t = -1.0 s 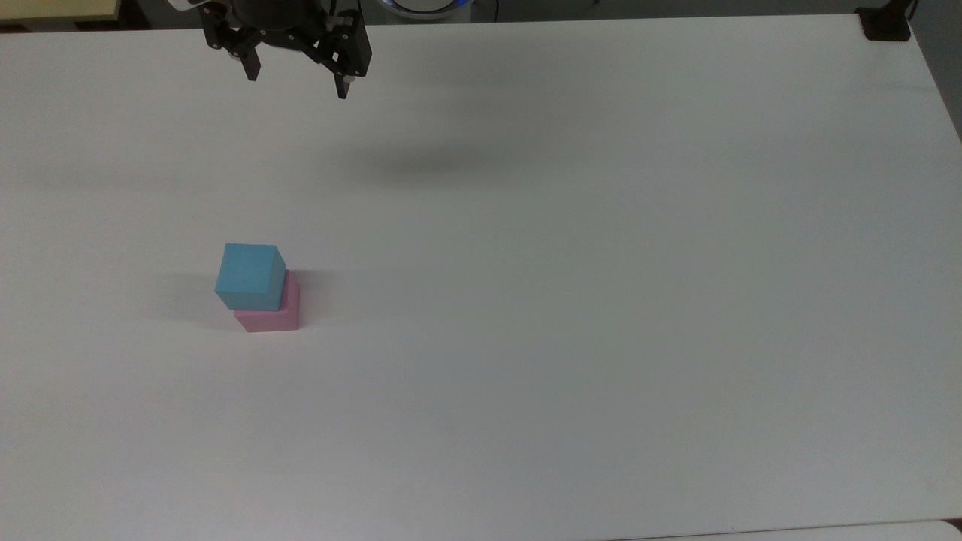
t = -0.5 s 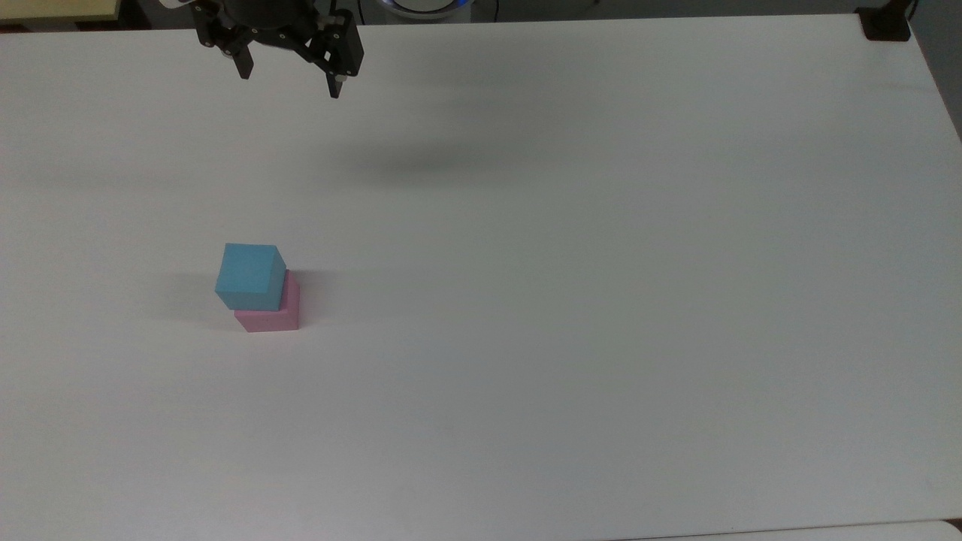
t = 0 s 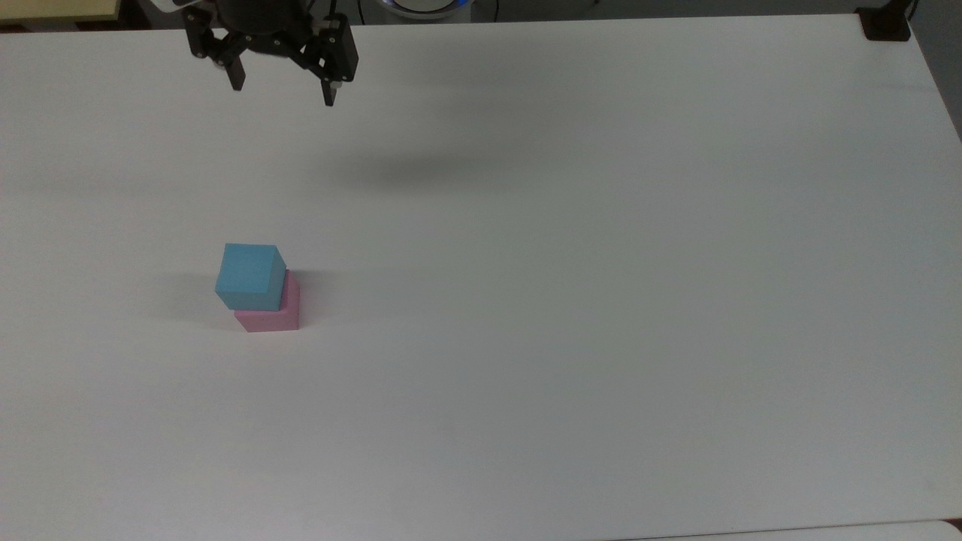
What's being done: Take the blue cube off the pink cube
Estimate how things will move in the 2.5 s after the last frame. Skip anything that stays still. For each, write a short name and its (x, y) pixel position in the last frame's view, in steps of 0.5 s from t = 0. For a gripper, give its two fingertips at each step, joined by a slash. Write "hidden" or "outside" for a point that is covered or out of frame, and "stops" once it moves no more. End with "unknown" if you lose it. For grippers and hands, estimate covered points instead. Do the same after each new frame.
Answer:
blue cube: (251, 277) (251, 277) (251, 277) (249, 277) (337, 281) (415, 290)
black two-finger gripper: (238, 89)/(329, 105) (206, 174)/(295, 182) (202, 239)/(284, 248) (219, 259)/(278, 271) (311, 273)/(363, 278) (383, 280)/(443, 281)

